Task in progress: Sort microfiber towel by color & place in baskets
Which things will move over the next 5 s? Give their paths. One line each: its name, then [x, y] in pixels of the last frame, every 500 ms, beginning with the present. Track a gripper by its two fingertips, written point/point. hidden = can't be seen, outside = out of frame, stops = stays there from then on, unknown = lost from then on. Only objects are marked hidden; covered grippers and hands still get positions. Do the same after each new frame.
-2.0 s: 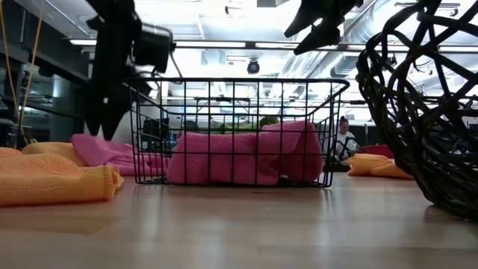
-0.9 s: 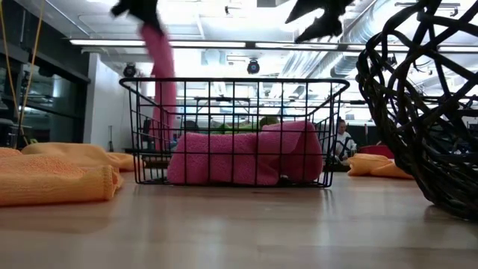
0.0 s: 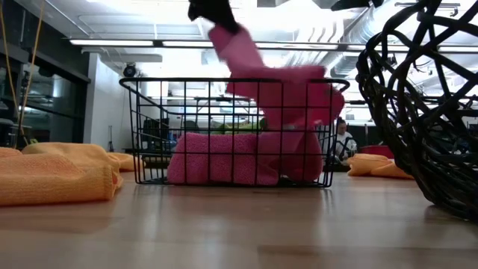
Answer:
pink microfiber towel: [280, 91] [232, 116] [245, 120] [253, 124] stops
orange microfiber towel: [383, 166] [383, 166] [383, 166] [383, 166] [383, 166] [384, 166] [390, 165] [375, 68] [394, 67] [423, 96] [452, 126]
robot's left gripper: [235, 31]/[235, 31] [214, 66]/[214, 66] [254, 67]/[255, 66] [219, 70]/[218, 58] [193, 28]/[199, 13] [181, 19]/[189, 2] outside outside stops
robot's right gripper: outside/[331, 10] outside/[332, 13] outside/[333, 14] [332, 36]/[351, 50] [356, 123]/[382, 122] [368, 162]/[398, 163] [375, 172]/[388, 173] [358, 68]/[358, 69] outside outside outside

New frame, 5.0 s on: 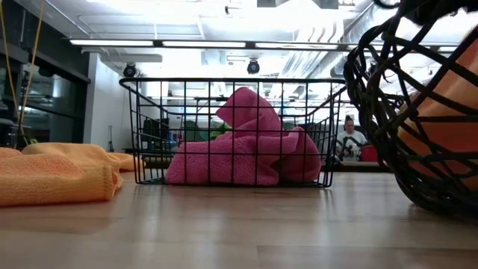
orange microfiber towel: [452, 126] [449, 144] [447, 155] stops
orange microfiber towel: [81, 158] [81, 158] [81, 158] [81, 158] [82, 161] [108, 152] [221, 69] [311, 2] hidden [442, 28] [442, 51]
robot's left gripper: outside outside [149, 43]/[163, 38] [78, 124]/[98, 128] [78, 157]/[101, 161] [113, 141]/[114, 141] outside outside outside outside outside
robot's right gripper: outside outside [396, 10]/[392, 51] [357, 40]/[361, 67] [358, 38]/[362, 67] [370, 14]/[370, 54] outside outside outside outside outside/[365, 2]

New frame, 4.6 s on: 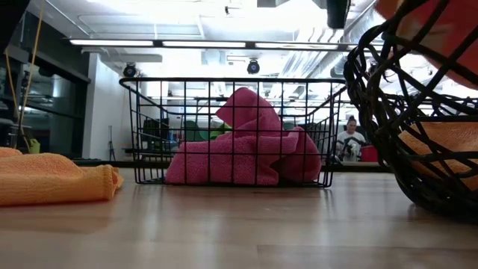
orange microfiber towel: [442, 28] [442, 56] [441, 84] [441, 96] [441, 96] [441, 96] [441, 96] [441, 96] [441, 97] [443, 103] [444, 103]
orange microfiber towel: [49, 179] [49, 179] [49, 179] [49, 179] [49, 180] [43, 179] [145, 105] [256, 27] [437, 6] hidden [469, 16]
robot's left gripper: outside outside outside [31, 42]/outside outside outside [33, 67]/[33, 67] outside outside outside outside
robot's right gripper: outside outside/[381, 10] outside/[447, 41] outside/[424, 50] [421, 0]/[421, 50] outside/[419, 47] outside outside outside outside outside

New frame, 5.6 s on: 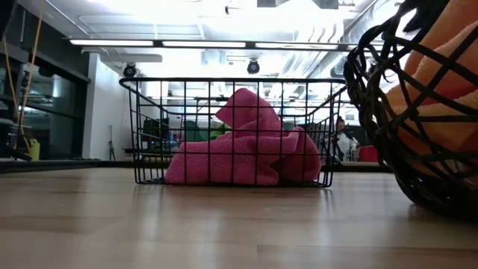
robot's left gripper: outside outside [150, 22]/outside [130, 65]/[130, 64] [129, 55]/[129, 54] [129, 55]/[129, 54] [129, 60]/[129, 59] [129, 61]/[129, 59] [129, 61]/[129, 60] [126, 61]/[126, 60] [123, 58]/[123, 57]
robot's right gripper: outside/[402, 26] outside/[470, 17] outside outside outside [402, 9]/[402, 9] [384, 20]/[384, 20] [376, 69]/[376, 69] [373, 74]/[373, 74] [376, 60]/[376, 60] [376, 65]/[376, 65]

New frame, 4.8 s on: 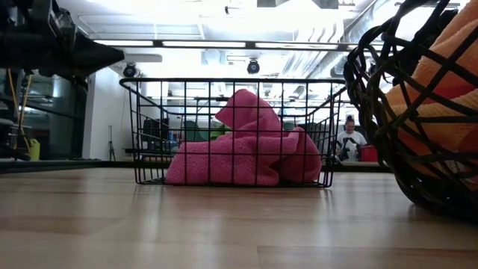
robot's left gripper: [123, 55]/[123, 54] [123, 62]/[123, 61] [109, 54]/[108, 53] stops

